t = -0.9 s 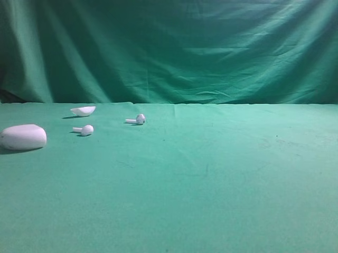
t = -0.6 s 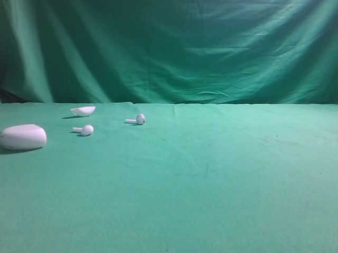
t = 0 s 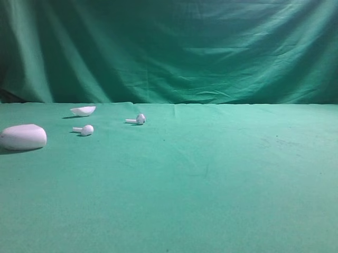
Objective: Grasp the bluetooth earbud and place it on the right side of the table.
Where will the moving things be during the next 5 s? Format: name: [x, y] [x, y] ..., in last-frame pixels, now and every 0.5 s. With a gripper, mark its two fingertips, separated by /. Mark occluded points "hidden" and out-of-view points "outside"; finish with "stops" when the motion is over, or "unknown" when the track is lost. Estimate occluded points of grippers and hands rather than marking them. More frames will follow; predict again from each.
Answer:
white bluetooth earbud: [137, 120] [137, 120] [137, 120] [137, 120] [137, 120] [137, 120] [137, 120] [136, 89] [178, 55] [282, 27] [330, 107]
black robot gripper: outside outside outside outside [157, 72]/[169, 73] [143, 96]/[161, 96] [128, 121]/[153, 119] [129, 92]/[147, 91] [176, 55]/[186, 55] [281, 26]/[293, 25] [330, 108]/[332, 108]

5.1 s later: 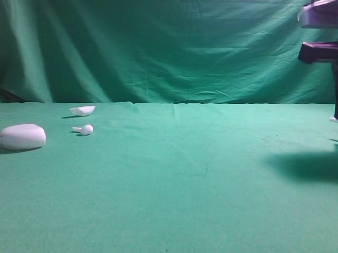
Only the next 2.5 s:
white bluetooth earbud: [337, 120] [334, 135] stops
black robot gripper: [337, 121]/[337, 122] [330, 131]/[337, 131] [319, 120]/[337, 120] outside outside outside

